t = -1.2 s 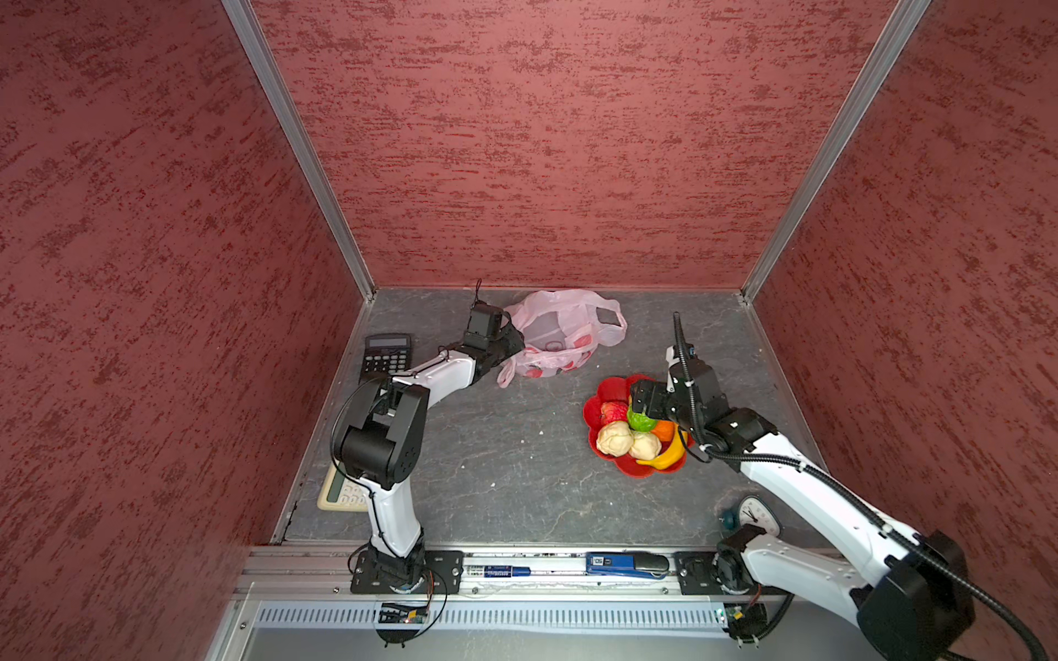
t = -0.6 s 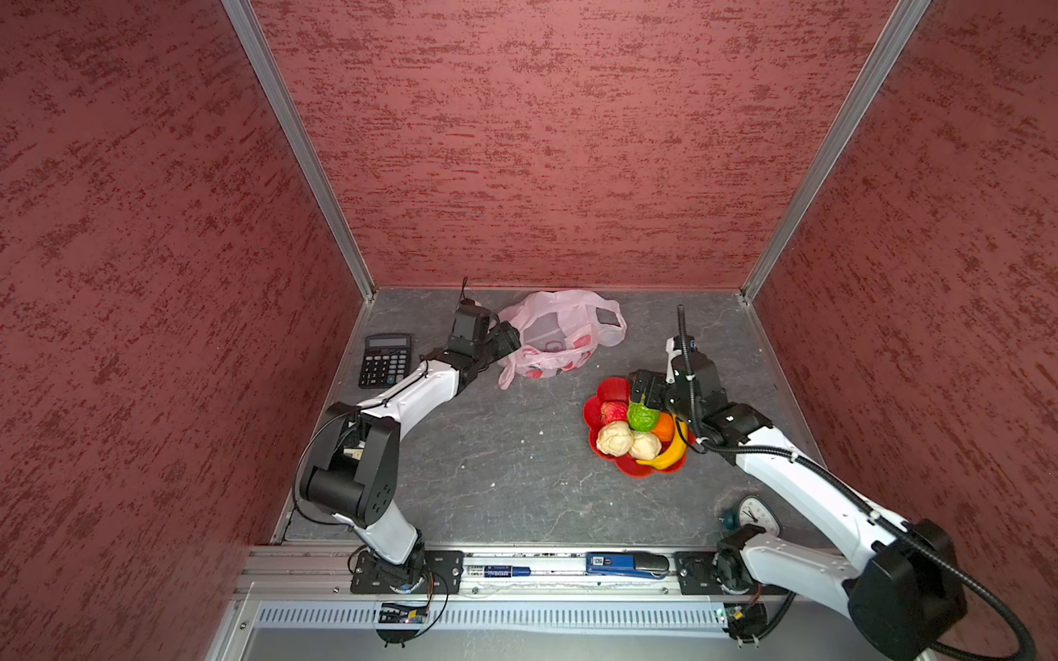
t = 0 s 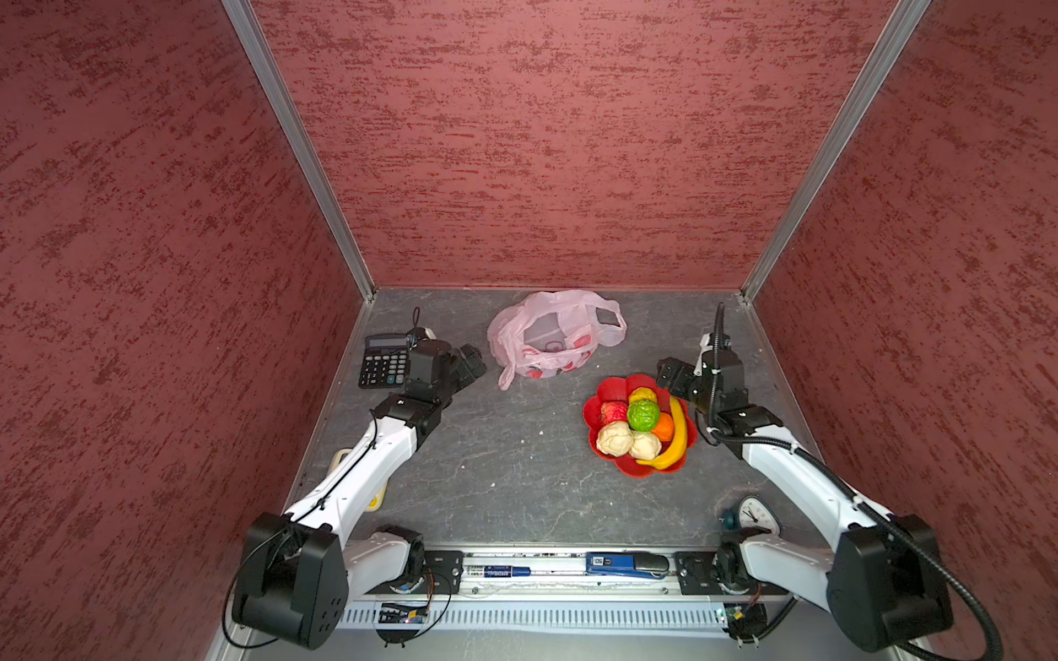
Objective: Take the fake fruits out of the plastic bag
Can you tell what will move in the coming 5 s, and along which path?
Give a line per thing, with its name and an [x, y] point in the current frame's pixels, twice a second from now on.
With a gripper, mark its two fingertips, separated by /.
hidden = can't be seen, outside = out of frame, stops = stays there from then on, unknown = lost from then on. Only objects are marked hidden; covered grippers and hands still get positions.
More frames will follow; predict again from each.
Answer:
robot's left gripper: [444, 372]/[477, 352] [412, 386]/[447, 365] [395, 377]/[434, 362] [390, 377]/[428, 364] [401, 367]/[439, 360] stops
robot's right gripper: [661, 363]/[697, 376] [696, 350]/[734, 366] [706, 359]/[746, 374] [703, 359]/[743, 372] [702, 360]/[742, 373] [699, 363]/[740, 374] stops

